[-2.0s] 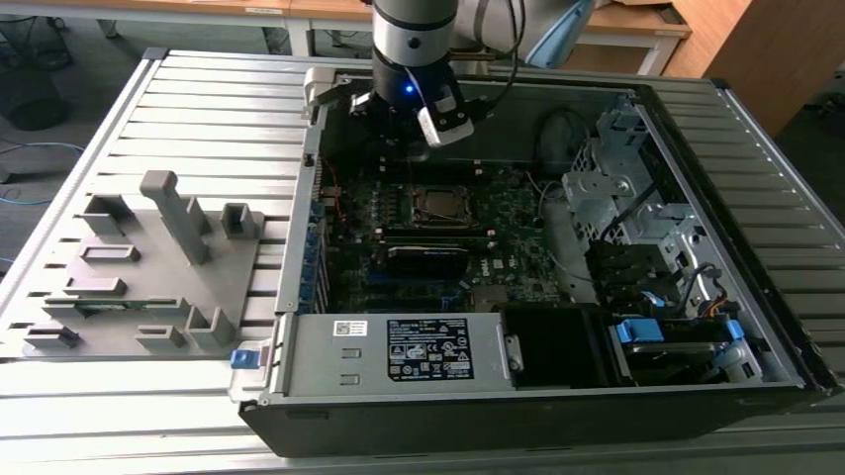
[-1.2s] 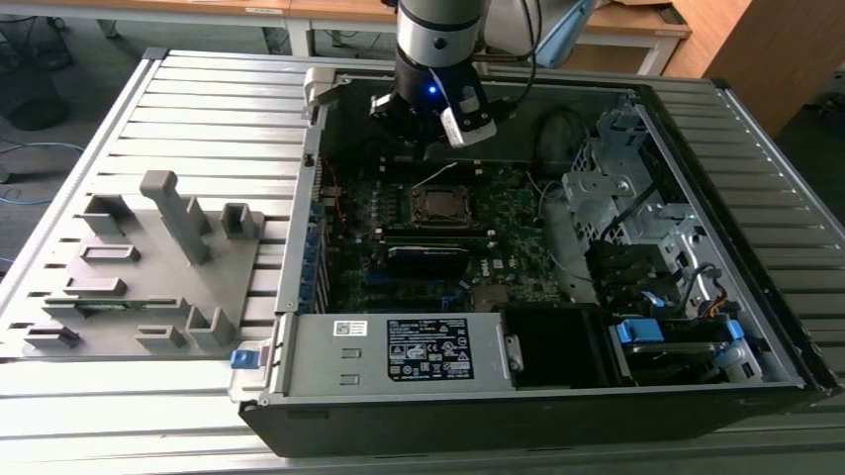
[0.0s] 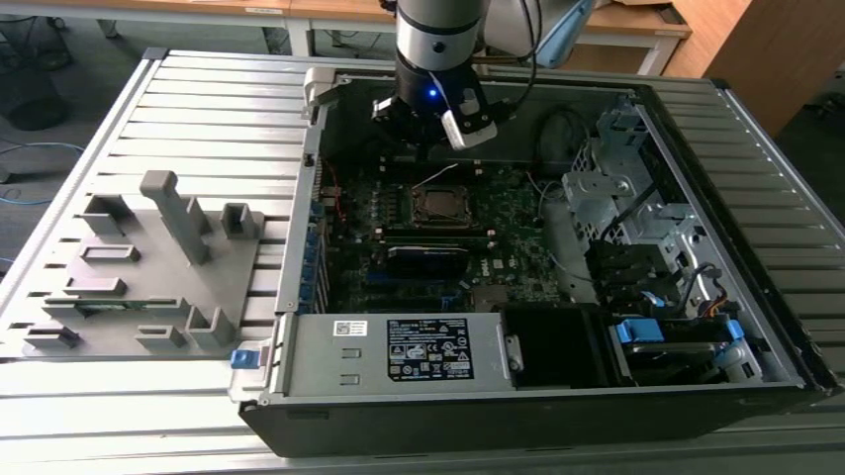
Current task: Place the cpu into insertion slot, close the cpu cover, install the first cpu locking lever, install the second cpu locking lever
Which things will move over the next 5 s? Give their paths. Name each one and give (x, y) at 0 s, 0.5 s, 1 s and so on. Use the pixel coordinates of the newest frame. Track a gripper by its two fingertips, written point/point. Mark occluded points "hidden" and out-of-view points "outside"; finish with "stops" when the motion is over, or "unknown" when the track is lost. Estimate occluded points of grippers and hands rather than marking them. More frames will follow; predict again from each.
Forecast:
gripper: (426, 160)/(426, 160) (427, 161)/(427, 161) (432, 162)/(431, 162) (437, 163)/(437, 163) (437, 163)/(437, 163) (440, 165)/(440, 165) (443, 167)/(442, 167) stops

